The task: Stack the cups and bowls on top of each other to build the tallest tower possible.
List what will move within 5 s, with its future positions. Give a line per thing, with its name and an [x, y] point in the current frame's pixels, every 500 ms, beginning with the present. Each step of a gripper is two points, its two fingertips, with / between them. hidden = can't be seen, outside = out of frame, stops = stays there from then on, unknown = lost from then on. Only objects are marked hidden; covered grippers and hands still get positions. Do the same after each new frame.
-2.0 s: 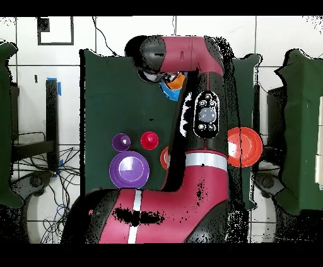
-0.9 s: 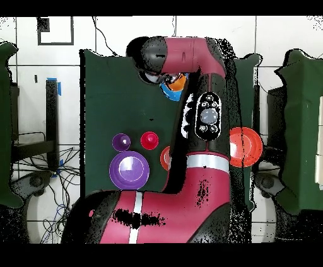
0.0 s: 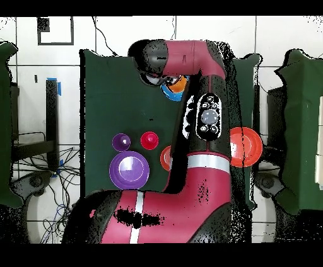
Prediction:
orange cup: [177, 83] [180, 85] [184, 85] [186, 85] [187, 86] [186, 86] [185, 86] [184, 85] [184, 83] [185, 81] [184, 78]
robot gripper: [171, 84]/[179, 77] [173, 86]/[181, 79] [177, 87]/[185, 79] [179, 87]/[187, 79] [180, 87]/[188, 80] [179, 88]/[187, 80] [178, 87]/[186, 80] [177, 86]/[185, 79] [177, 84]/[185, 76] [178, 82]/[186, 74] [177, 79]/[185, 72]

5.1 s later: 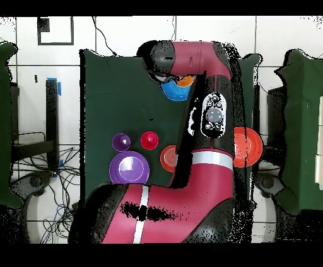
orange cup: [184, 78] [183, 75] [181, 74] [181, 74] [180, 75] [180, 76] [180, 76] [180, 77] [180, 83] [179, 85] [178, 86]
robot gripper: [177, 79]/[185, 72] [175, 77]/[184, 69] [173, 76]/[181, 68] [173, 76]/[181, 68] [173, 77]/[181, 69] [173, 78]/[181, 70] [172, 78]/[180, 71] [172, 79]/[180, 72] [169, 81]/[183, 71] stops

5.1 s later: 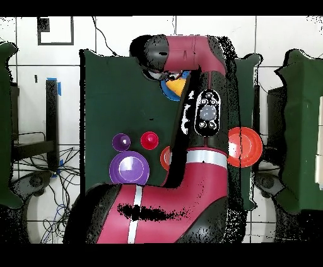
robot gripper: [168, 81]/[184, 70] [168, 81]/[184, 70] [168, 81]/[184, 70] [168, 81]/[184, 70] [169, 80]/[185, 69] [171, 77]/[188, 66] [177, 74]/[194, 64] [184, 73]/[201, 63] [178, 74]/[195, 64] [171, 73]/[186, 61] [176, 73]/[188, 58]

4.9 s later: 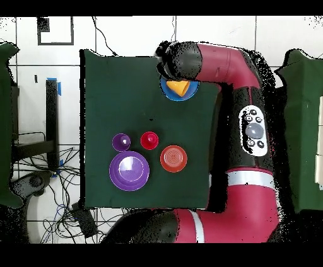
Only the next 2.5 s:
robot gripper: [173, 73]/[186, 58] [186, 76]/[197, 60] [184, 79]/[196, 63] [176, 77]/[187, 61] [168, 74]/[178, 58] [164, 77]/[174, 61]

